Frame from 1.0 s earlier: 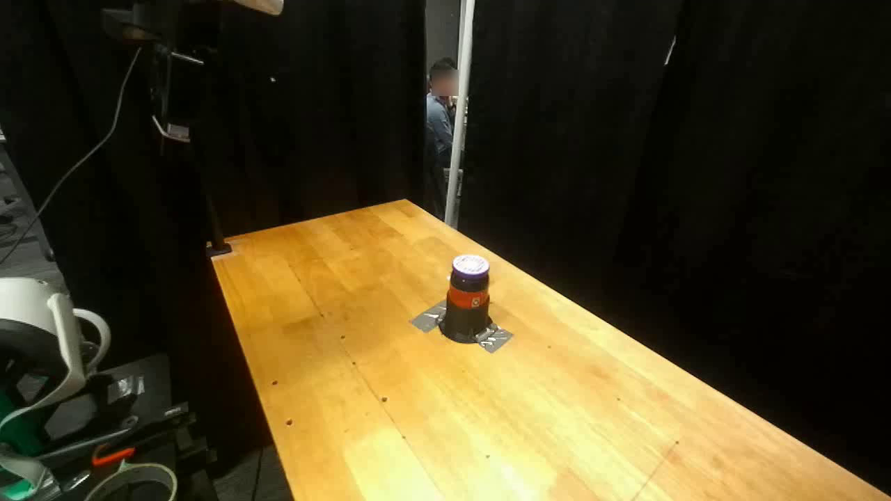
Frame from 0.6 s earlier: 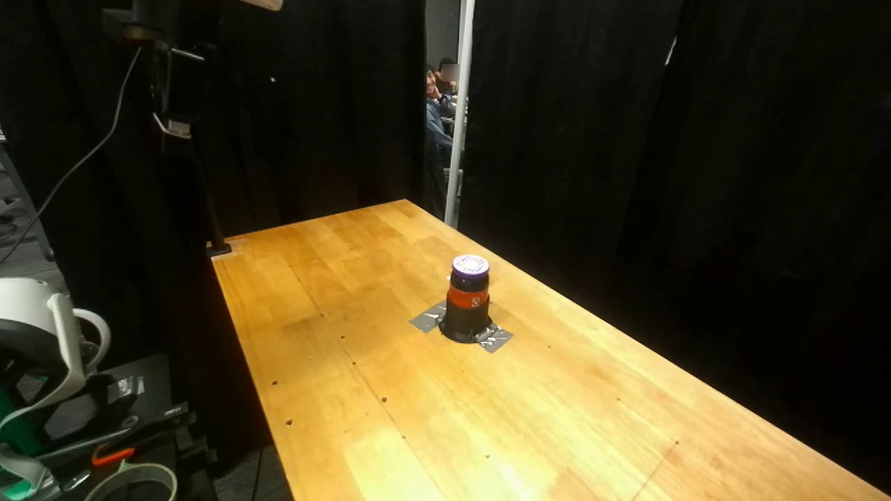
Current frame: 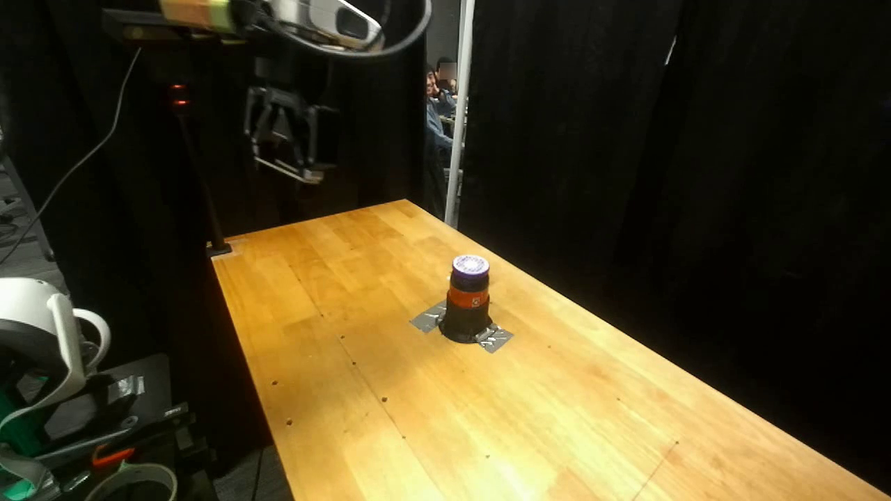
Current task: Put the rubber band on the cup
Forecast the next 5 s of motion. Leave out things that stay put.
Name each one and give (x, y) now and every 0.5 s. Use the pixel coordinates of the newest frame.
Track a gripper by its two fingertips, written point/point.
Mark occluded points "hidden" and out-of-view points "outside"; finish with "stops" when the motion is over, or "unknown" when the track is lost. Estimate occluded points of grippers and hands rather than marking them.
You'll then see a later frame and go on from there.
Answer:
rubber band: (285, 168) (402, 212) (447, 224) (464, 242) (477, 256) (480, 257) (483, 261) (470, 273) (454, 274) (453, 277) (457, 281)
gripper: (306, 199)/(268, 178) (425, 237)/(382, 217) (466, 246)/(426, 227) (485, 263)/(445, 246) (498, 276)/(458, 260) (500, 278)/(460, 262) (502, 281)/(463, 265) (488, 295)/(448, 276) (467, 295)/(427, 275) (454, 295)/(420, 280) (440, 301)/(429, 297)

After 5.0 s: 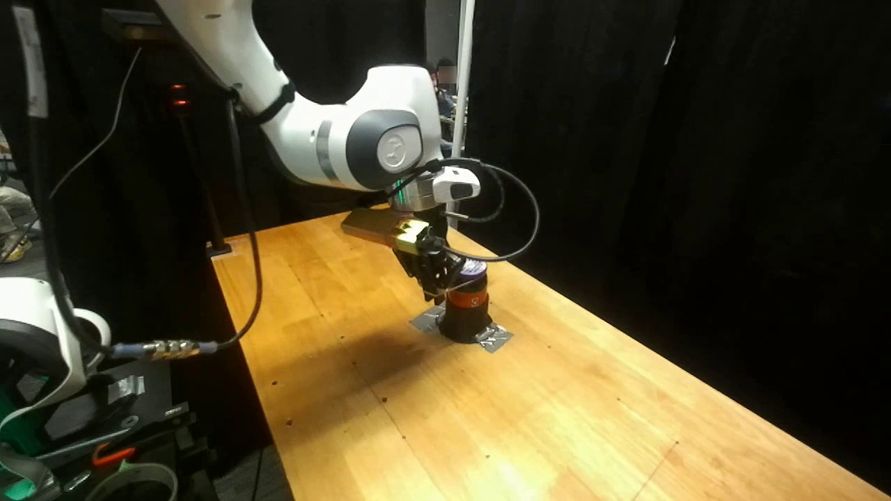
gripper: (440, 301)/(429, 297) (444, 310)/(437, 307) (438, 295)/(432, 293) (432, 276)/(428, 275) (425, 301)/(422, 300) (422, 294)/(420, 292) (424, 280)/(423, 278) (424, 278)/(423, 276) (424, 270)/(423, 269) (421, 283)/(420, 282) (416, 303)/(400, 295)

